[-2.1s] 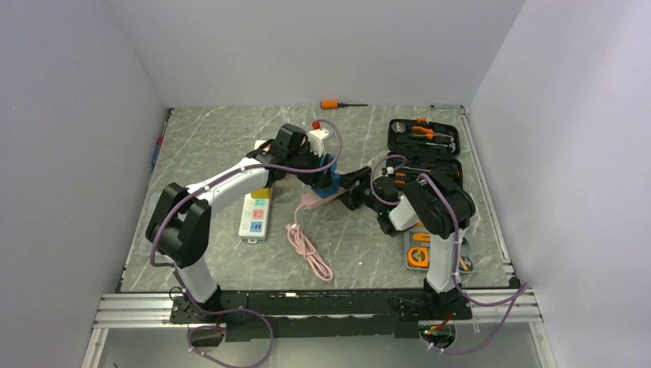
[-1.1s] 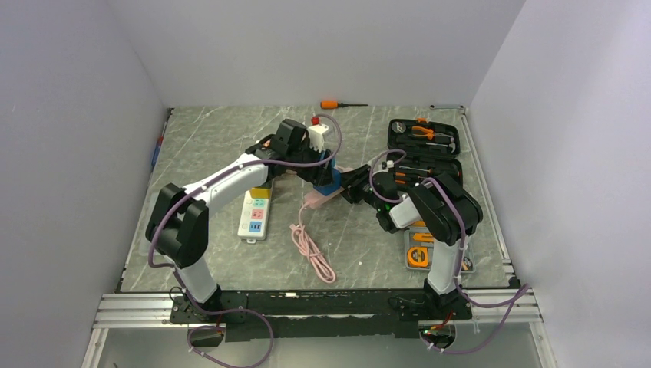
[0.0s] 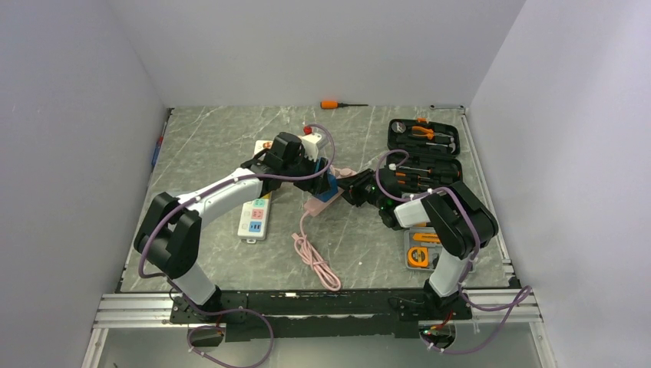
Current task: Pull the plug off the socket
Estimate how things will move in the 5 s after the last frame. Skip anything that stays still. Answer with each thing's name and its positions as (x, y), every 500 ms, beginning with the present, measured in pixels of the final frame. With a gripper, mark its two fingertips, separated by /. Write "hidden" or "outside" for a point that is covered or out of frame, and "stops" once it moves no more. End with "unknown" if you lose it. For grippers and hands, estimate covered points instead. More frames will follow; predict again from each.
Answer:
pink power strip: (328, 196) (329, 194) (327, 194) (331, 195) (336, 197) (339, 198) (342, 198) (345, 199) stops
blue cube socket: (324, 188) (325, 187) (323, 186) (329, 169) (331, 167) (323, 186) (316, 205) (310, 220) stops
teal plug adapter: (321, 168) (320, 167) (315, 165) (319, 149) (321, 148) (320, 167) (318, 185) (316, 201) stops
robot's left gripper: (317, 180)/(330, 187) (315, 179)/(328, 185) (310, 178)/(322, 184) (313, 173)/(325, 179) (315, 163)/(327, 173) (291, 214)/(300, 229) (292, 217)/(302, 243) (313, 176)/(320, 205) (336, 143)/(337, 170) (340, 155)/(334, 180) (341, 161)/(337, 176)
robot's right gripper: (334, 182)/(336, 188) (336, 179)/(339, 184) (334, 179)/(336, 184) (336, 178)/(339, 183) (342, 182)/(347, 187) (344, 183)/(348, 187) (344, 185)/(349, 189) (346, 183)/(351, 186) (348, 182)/(353, 184) (346, 181)/(351, 182) (342, 177)/(347, 178)

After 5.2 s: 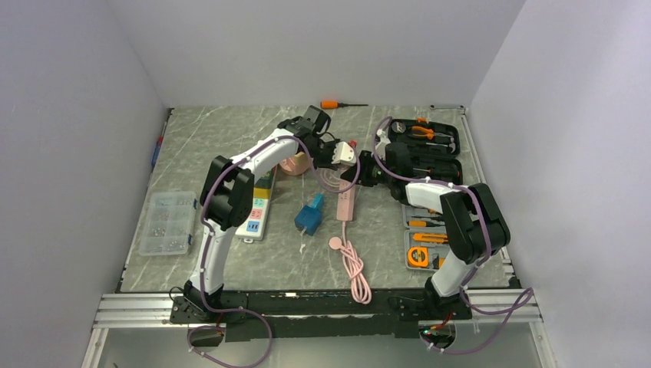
round pink plug: (346, 170) (343, 168) (339, 167) (337, 167) (337, 167) (341, 164) (350, 160) (346, 159) (334, 162) (329, 163) (328, 164)
robot's left gripper: (339, 168)/(338, 169) (332, 167)/(332, 169) (327, 167)/(327, 169) (326, 167)/(326, 168) (327, 167)/(326, 168) (325, 170)/(324, 171) (325, 169)/(320, 185) (332, 160)/(324, 186) (326, 155)/(320, 175) (321, 166)/(318, 174) (319, 171)/(319, 171)
robot's right gripper: (341, 176)/(346, 177) (338, 175)/(342, 176) (334, 176)/(339, 177) (334, 175)/(338, 176) (336, 174)/(340, 175) (336, 177)/(340, 178) (338, 178)/(342, 179) (342, 171)/(347, 171) (330, 172)/(335, 168) stops

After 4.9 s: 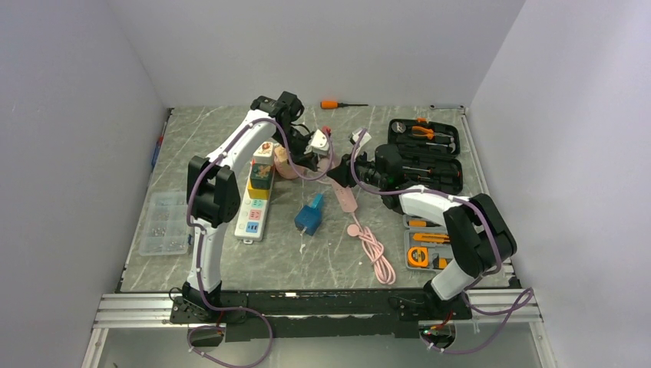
robot's right gripper: (328, 172)/(332, 168) (325, 174)/(330, 170) (328, 173)/(333, 170) (328, 172)/(333, 169) (330, 169)/(336, 168) (330, 169)/(336, 167) (329, 174)/(343, 167) (327, 177)/(338, 169) (327, 181)/(339, 170) (327, 188)/(331, 182) (324, 191)/(328, 186)

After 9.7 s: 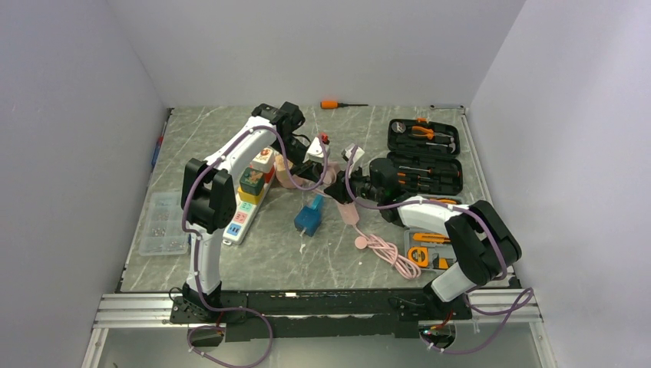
pink power strip: (340, 198) (348, 189) (356, 180) (364, 166) (368, 161) (371, 163) stops
round pink plug: (329, 177) (327, 180) (330, 181) (340, 177) (347, 179) (350, 191) hidden hidden hidden hidden hidden
robot's left gripper: (324, 182)/(323, 184) (325, 184)/(323, 186) (323, 187)/(322, 189) (334, 170)/(333, 172) (340, 163)/(340, 179) (322, 148)/(328, 173) (265, 164)/(279, 187) (241, 175)/(259, 198) (238, 181)/(256, 204) (220, 169)/(243, 188) (218, 166)/(242, 184)
robot's right gripper: (325, 190)/(330, 185) (334, 179)/(339, 176) (346, 172)/(352, 170) (356, 154)/(363, 154) (353, 160)/(375, 161) (368, 142)/(395, 146) (318, 183)/(348, 176) (290, 235)/(319, 226) (278, 214)/(308, 208) (290, 214)/(317, 207) (306, 229)/(332, 220)

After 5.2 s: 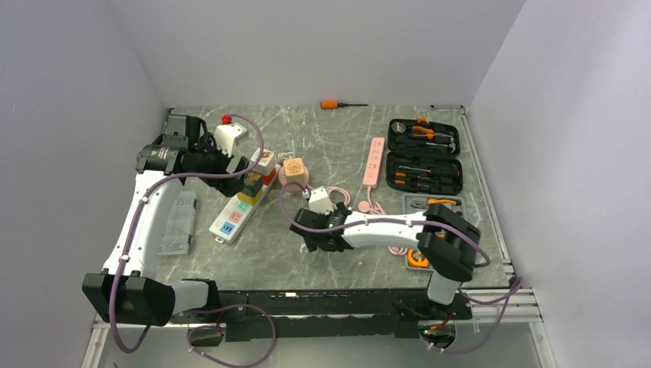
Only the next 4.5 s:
blue cube socket: hidden (321, 231) hidden hidden (318, 228) (313, 231) (307, 233) (308, 233) (311, 234) hidden
teal plug adapter: hidden hidden hidden hidden (299, 218) (294, 227) (290, 229) (288, 228) hidden hidden
robot's left gripper: (221, 170)/(244, 188) (232, 175)/(251, 193) (233, 178)/(252, 197) (250, 186)/(260, 217) (280, 209)/(273, 247) (295, 205)/(290, 240) (296, 221)/(293, 240) (293, 228)/(292, 233) (282, 223)/(282, 229) (283, 216)/(283, 221)
robot's right gripper: (317, 238)/(343, 228) (307, 230)/(333, 218) (314, 234)/(330, 226) (317, 233)/(331, 220) (317, 240)/(324, 219) (313, 244)/(317, 221) (306, 245)/(310, 222) (307, 244)/(311, 221) (326, 261)/(329, 239) (339, 239)/(351, 223)

